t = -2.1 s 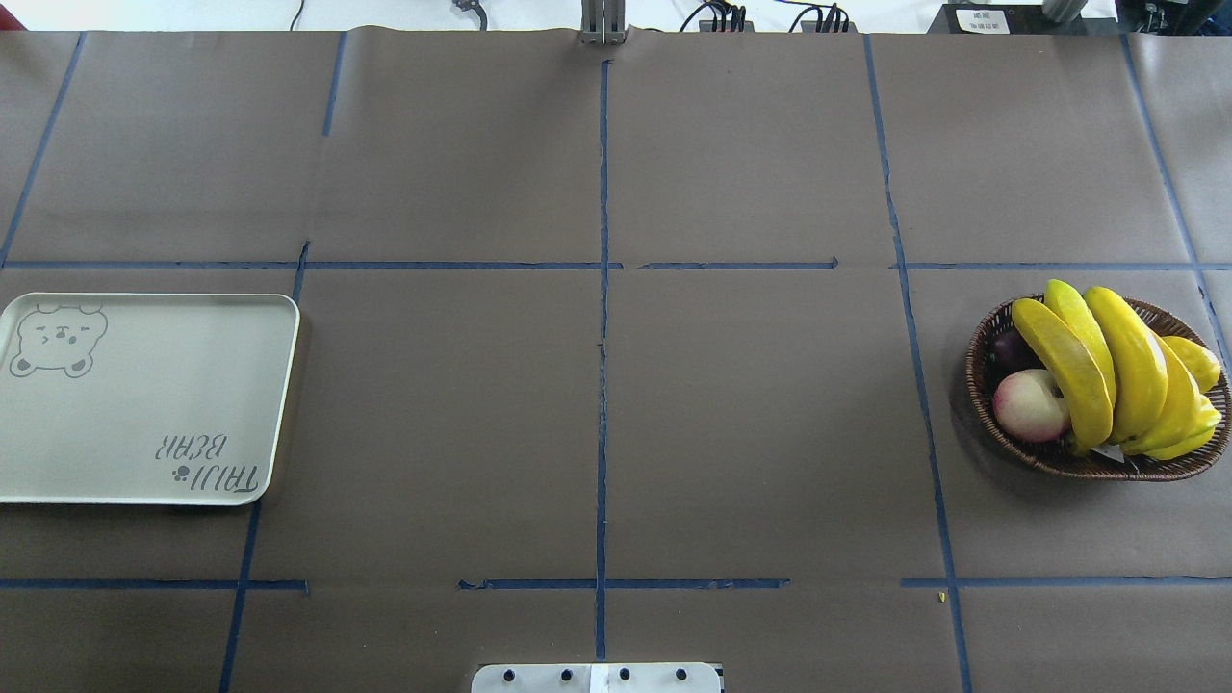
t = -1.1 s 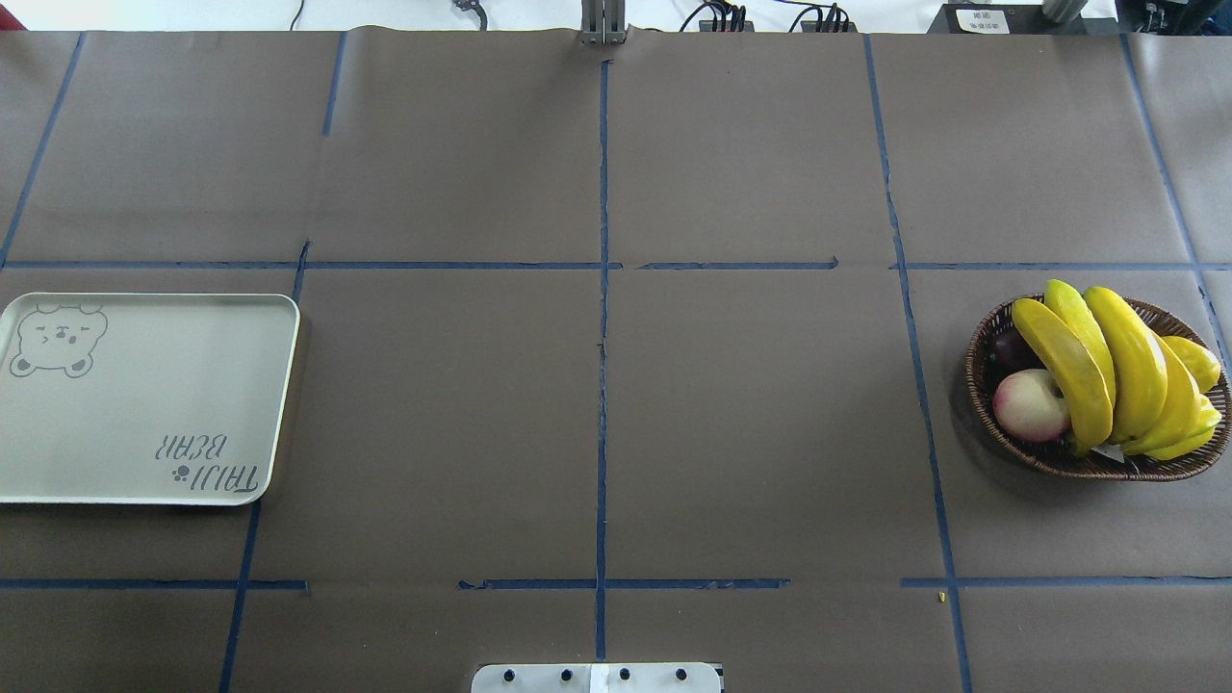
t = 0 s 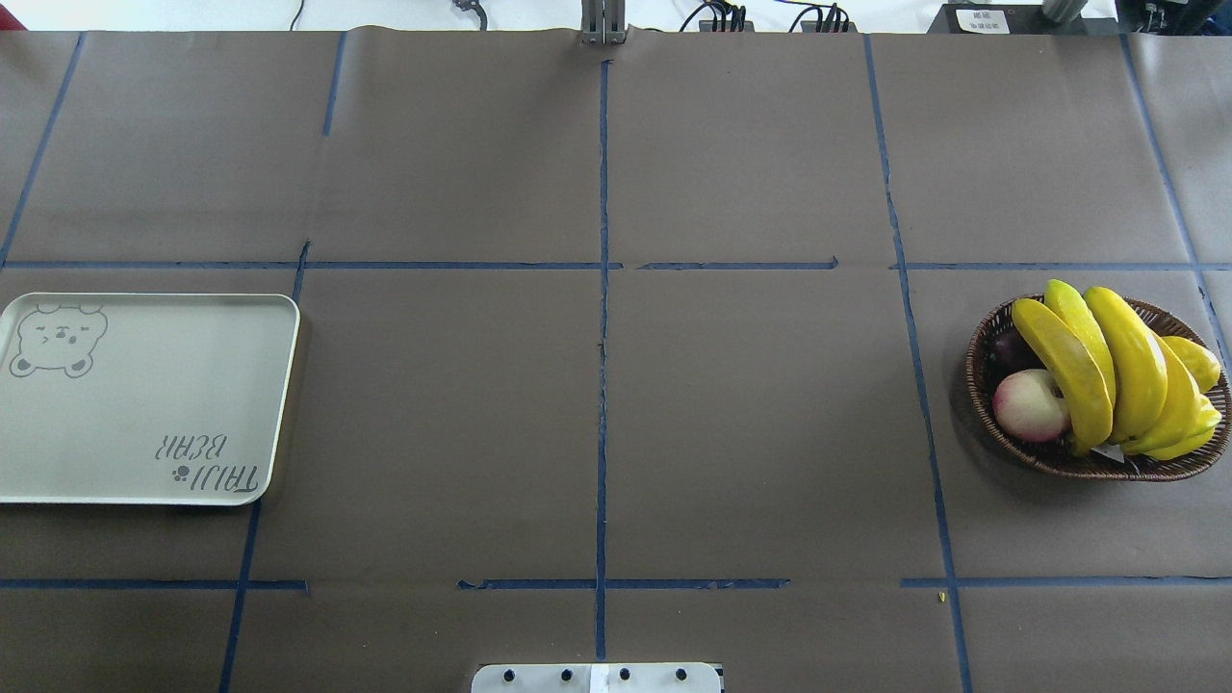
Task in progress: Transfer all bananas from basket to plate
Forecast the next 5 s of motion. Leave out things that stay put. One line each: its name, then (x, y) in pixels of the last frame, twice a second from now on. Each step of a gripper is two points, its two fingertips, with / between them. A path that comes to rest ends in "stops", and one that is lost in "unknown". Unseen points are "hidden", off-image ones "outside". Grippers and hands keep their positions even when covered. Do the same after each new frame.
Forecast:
yellow banana: (1070, 372) (1070, 372) (1070, 372) (1070, 372) (1070, 372) (1070, 372) (1070, 372) (1069, 372) (1078, 362) (1078, 337) (940, 306)
robot's left gripper: outside outside outside outside outside outside/(41, 245) (9, 254)/(74, 242) (16, 261)/(81, 249) (21, 262)/(86, 250) (56, 244)/(121, 229) (195, 203)/(254, 174)
robot's right gripper: outside outside outside (1142, 274)/(1223, 269) (1067, 337)/(1145, 322) (1048, 378)/(1123, 359) (1042, 395)/(1109, 376) (1048, 396)/(1102, 382) (1068, 389)/(1099, 380) (1080, 358)/(1113, 350) (916, 323)/(948, 325)

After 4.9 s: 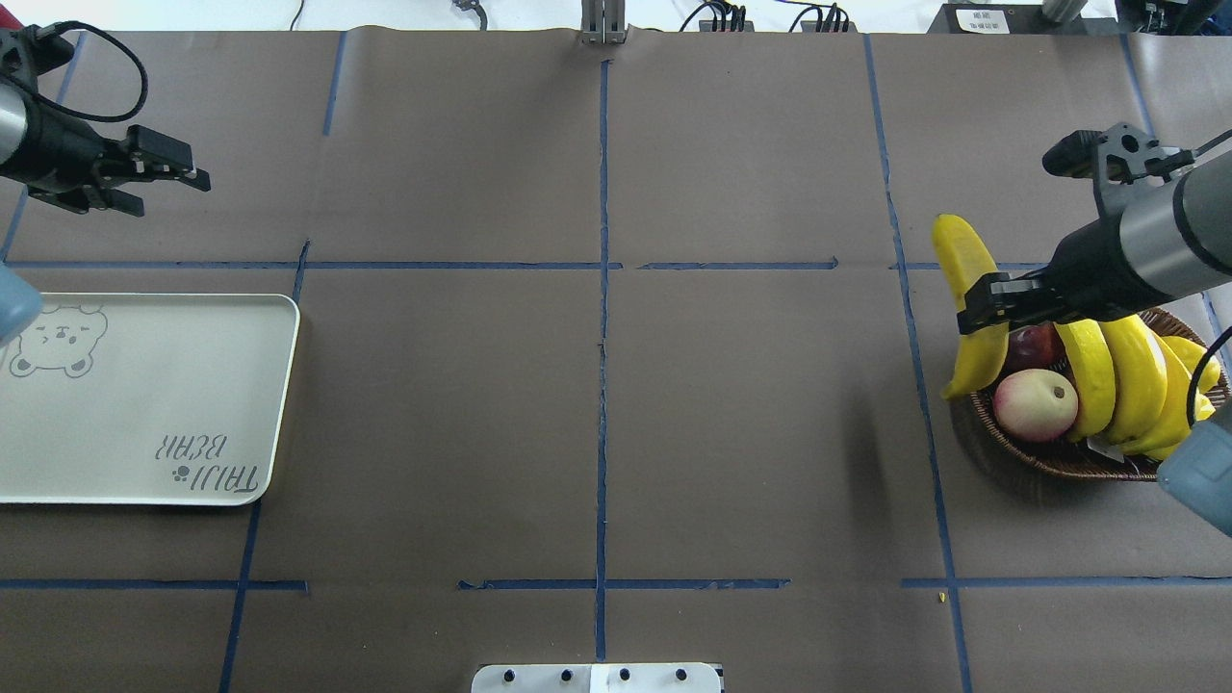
yellow banana: (976, 304) (837, 313) (698, 337) (653, 329) (632, 331) (629, 336) (630, 344) (598, 332) (518, 298) (322, 288) (90, 335)
robot's left gripper: (149, 208)/(211, 185) (325, 201)/(374, 155) (439, 207)/(486, 151) (542, 259)/(595, 205) (599, 291)/(654, 234) (615, 315)/(668, 263) (628, 312)/(661, 280) (633, 304)/(652, 285) (553, 258)/(571, 239) (321, 239)/(339, 224) (107, 304)/(129, 294)
robot's right gripper: (957, 325)/(989, 325) (815, 335)/(844, 339) (683, 364)/(711, 368) (635, 357)/(664, 361) (616, 358)/(644, 363) (610, 359)/(638, 365) (609, 362)/(636, 368) (600, 357)/(649, 367) (621, 332)/(686, 348) (700, 314)/(761, 334) (761, 301)/(820, 324)

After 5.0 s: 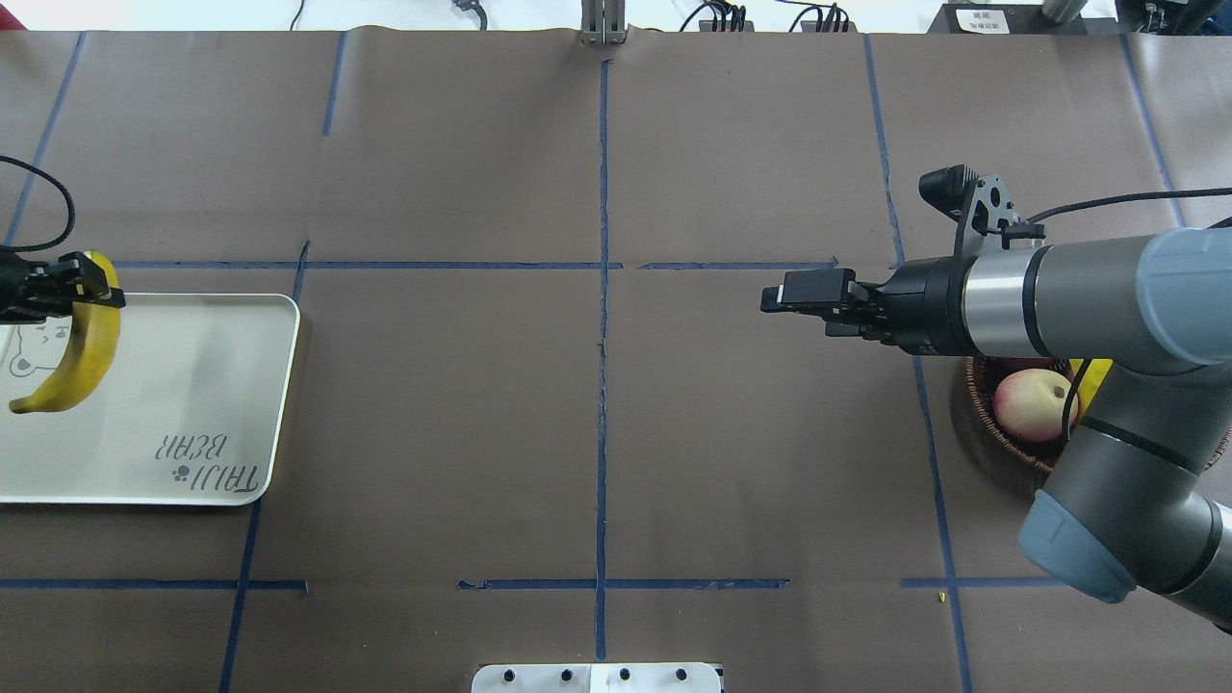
yellow banana: (83, 337) (51, 361) (48, 378) stops
yellow banana: hidden hidden (1132, 362) (1132, 362) (1132, 362) (1132, 362) (1132, 362) (1132, 362) (1138, 360) (1139, 355) (1164, 330)
robot's left gripper: (104, 306)/(126, 296) (43, 338)/(67, 329) (18, 343)/(64, 329) (27, 329)/(95, 310) (48, 323)/(115, 304) (52, 322)/(119, 303) stops
robot's right gripper: (762, 301)/(821, 324) (773, 300)/(832, 323) (783, 298)/(843, 321) (902, 266)/(965, 282) (1095, 337)/(1163, 333) (1132, 371)/(1199, 369) (1122, 380)/(1179, 378) (1122, 386)/(1175, 384) (1127, 388)/(1168, 386) (1133, 382)/(1160, 381) (1159, 359)/(1185, 360)

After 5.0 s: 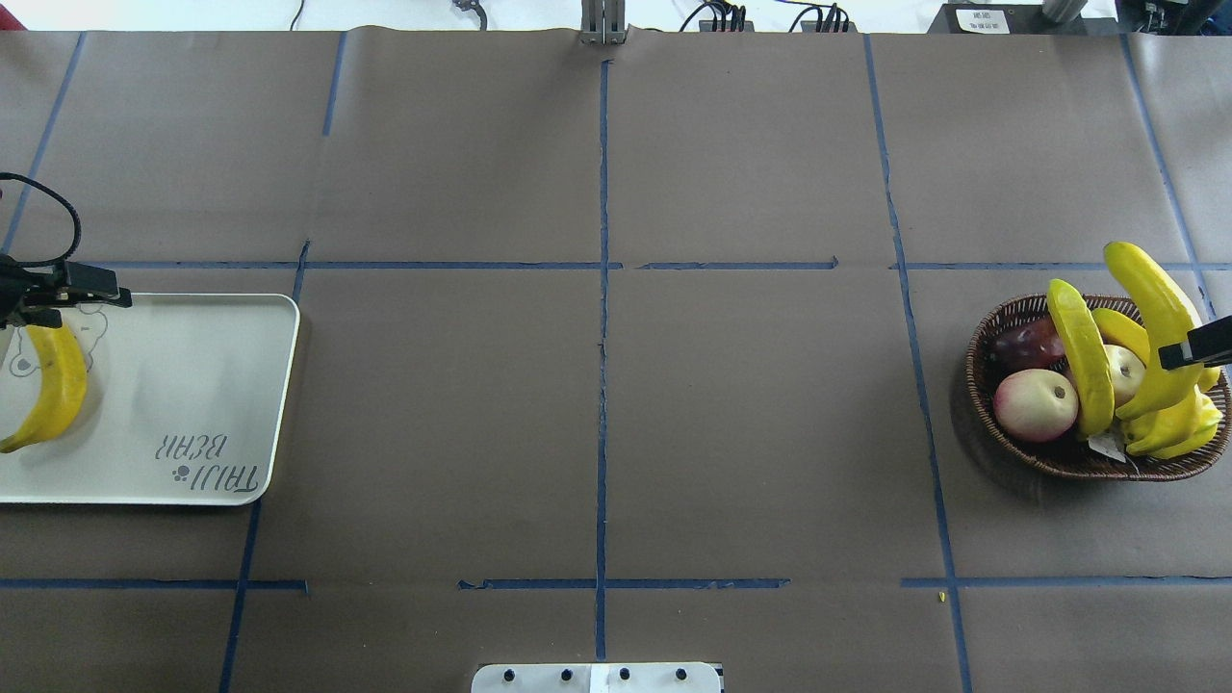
yellow banana: (1165, 329) (1079, 314) (843, 279) (676, 314) (620, 344) (616, 354) (617, 356) (617, 358) (533, 337) (335, 359) (137, 380)
robot's left gripper: (61, 318)/(127, 300) (70, 315)/(135, 297) (214, 283)/(270, 251) (401, 257)/(449, 201) (533, 301)/(587, 238) (593, 334)/(650, 274) (621, 338)/(657, 302) (625, 327)/(648, 305) (554, 283)/(574, 261) (348, 299)/(370, 284) (147, 353)/(174, 344)
robot's right gripper: (1159, 359)/(1185, 360) (1096, 351)/(1121, 350) (825, 311)/(853, 315) (648, 354)/(678, 361) (602, 385)/(633, 390) (598, 391)/(628, 396) (597, 391)/(628, 397) (586, 385)/(653, 397) (637, 407)/(712, 419) (786, 385)/(857, 401) (923, 362)/(995, 369)

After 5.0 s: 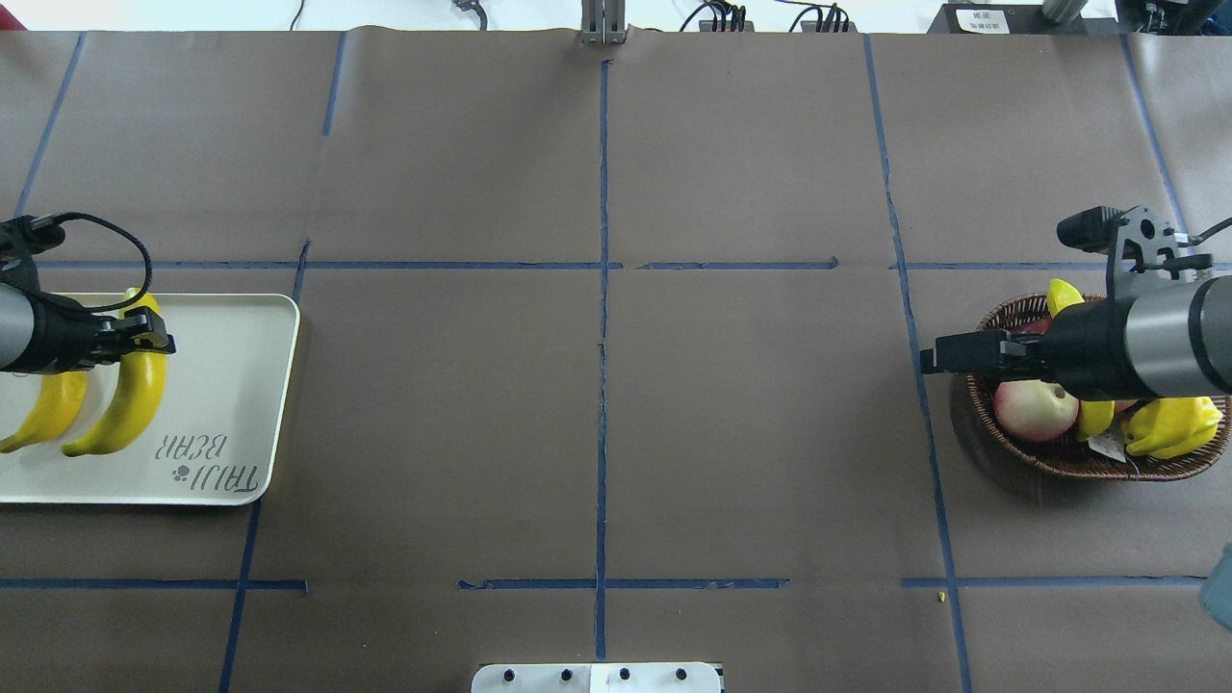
yellow banana: (131, 381) (77, 387) (108, 387) stops
yellow banana: (1161, 379) (1161, 379) (1161, 379) (1161, 379) (1161, 379) (1161, 379) (1161, 379) (1160, 376) (1159, 373) (1173, 335) (1130, 278)
robot's left gripper: (143, 353)/(170, 345) (83, 363)/(113, 357) (76, 361)/(135, 350) (119, 339)/(191, 324) (183, 320)/(252, 301) (194, 315)/(263, 295) (195, 314)/(264, 294) (196, 315)/(265, 295) (197, 314)/(266, 294) (198, 313)/(267, 292) (232, 301)/(299, 276)
robot's right gripper: (927, 360)/(999, 367) (1027, 317)/(1097, 318) (1092, 300)/(1160, 299) (1145, 322)/(1212, 314) (1182, 367)/outside (1169, 368)/(1228, 381) (1155, 393)/(1213, 404) (1152, 403)/(1203, 412) (1159, 403)/(1184, 407) (1193, 372)/(1215, 376) (1147, 303)/(1167, 306)

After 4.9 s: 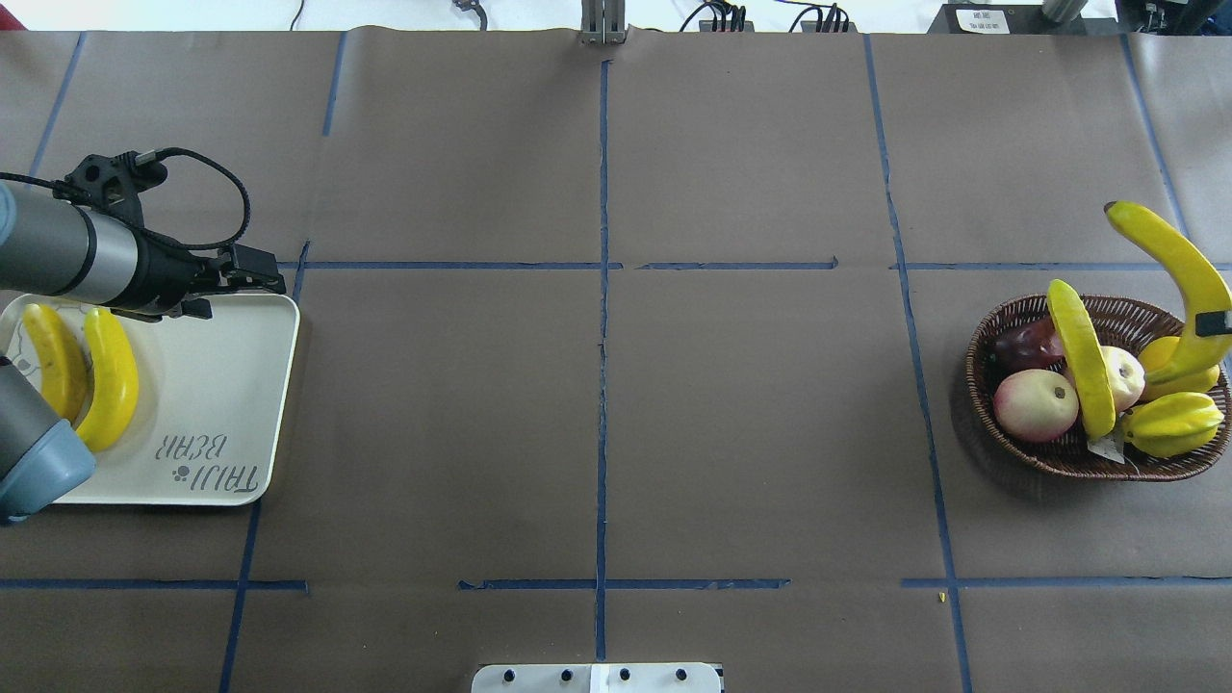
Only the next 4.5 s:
yellow banana: (1188, 289) (964, 247) (765, 275) (666, 307) (647, 312) (643, 312) (639, 312) (538, 305) (435, 297) (345, 291)
robot's left gripper: (214, 307)/(282, 285) (313, 279)/(375, 243) (435, 270)/(493, 217) (526, 249)/(583, 192) (579, 263)/(635, 208) (600, 292)/(657, 240) (630, 291)/(657, 267) (630, 280)/(649, 263) (540, 275)/(558, 259) (328, 277)/(347, 266)
robot's right gripper: (1187, 322)/(1207, 326) (962, 269)/(984, 273) (755, 310)/(779, 314) (649, 347)/(677, 351) (629, 353)/(658, 357) (626, 352)/(654, 356) (627, 349)/(656, 353) (620, 346)/(688, 356) (649, 357)/(727, 368) (676, 365)/(755, 375)

